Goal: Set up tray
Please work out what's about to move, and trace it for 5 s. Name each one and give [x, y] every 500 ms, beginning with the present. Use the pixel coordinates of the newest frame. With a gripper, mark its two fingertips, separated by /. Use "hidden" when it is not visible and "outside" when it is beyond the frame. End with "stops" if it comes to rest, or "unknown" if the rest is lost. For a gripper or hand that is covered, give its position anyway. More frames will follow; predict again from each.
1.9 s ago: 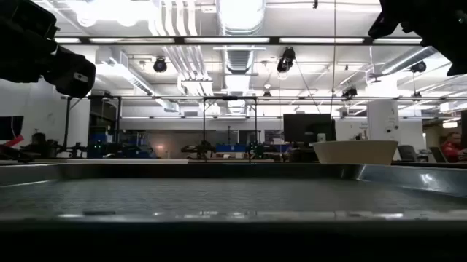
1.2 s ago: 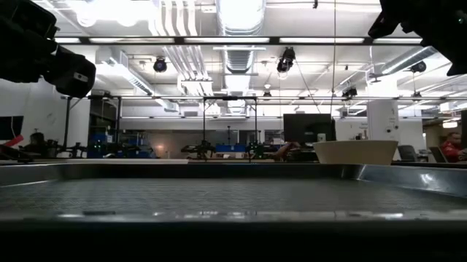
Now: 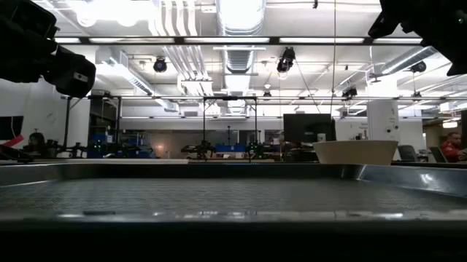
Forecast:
robot's left gripper: [74, 67]/[49, 58] [74, 67]/[49, 58] [74, 67]/[49, 58] [74, 67]/[49, 58] [74, 65]/[49, 60] [77, 38]/[52, 31] [77, 15]/[52, 2] [76, 3]/outside outside outside outside

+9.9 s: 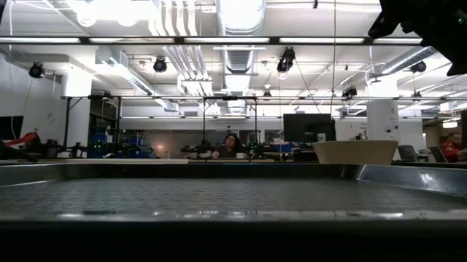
yellow mug: hidden [34, 107] [85, 126] [85, 136] [84, 144] stops
robot's left gripper: outside [25, 85]/[25, 85] [81, 108]/[81, 108] [82, 127]/[82, 126] [82, 127]/[81, 127] [76, 129]/[75, 129] [80, 130]/[68, 127] [88, 97]/[74, 88] [96, 82]/[83, 84] [128, 93]/[128, 96] [165, 118]/[170, 121]

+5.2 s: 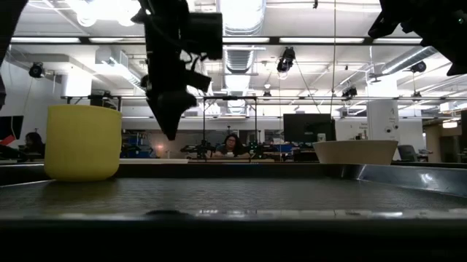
white plate: [128, 164] [128, 164] [128, 164] [134, 164] [141, 164] [151, 155] [167, 132] [183, 110] [217, 87] [253, 64] [219, 61]
robot's left gripper: [166, 131]/[171, 137] [166, 141]/[172, 148] [165, 152]/[171, 159] [161, 164]/[167, 173] [163, 170]/[163, 171] [161, 160]/[161, 160] [166, 119]/[166, 119] [166, 99]/[166, 99] [191, 70]/[191, 70] [206, 27]/[206, 27] outside

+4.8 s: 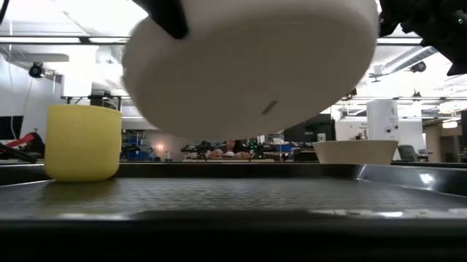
white plate: [250, 57] [174, 67] [141, 94] [109, 122] [106, 156] [109, 185] stops
robot's left gripper: [180, 17]/[180, 17] outside outside outside outside outside outside outside outside outside outside

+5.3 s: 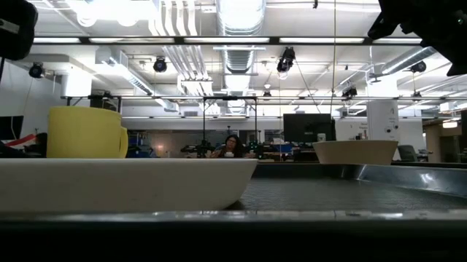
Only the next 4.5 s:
robot's right gripper: outside outside outside outside outside outside outside outside outside [340, 18]/[337, 22]

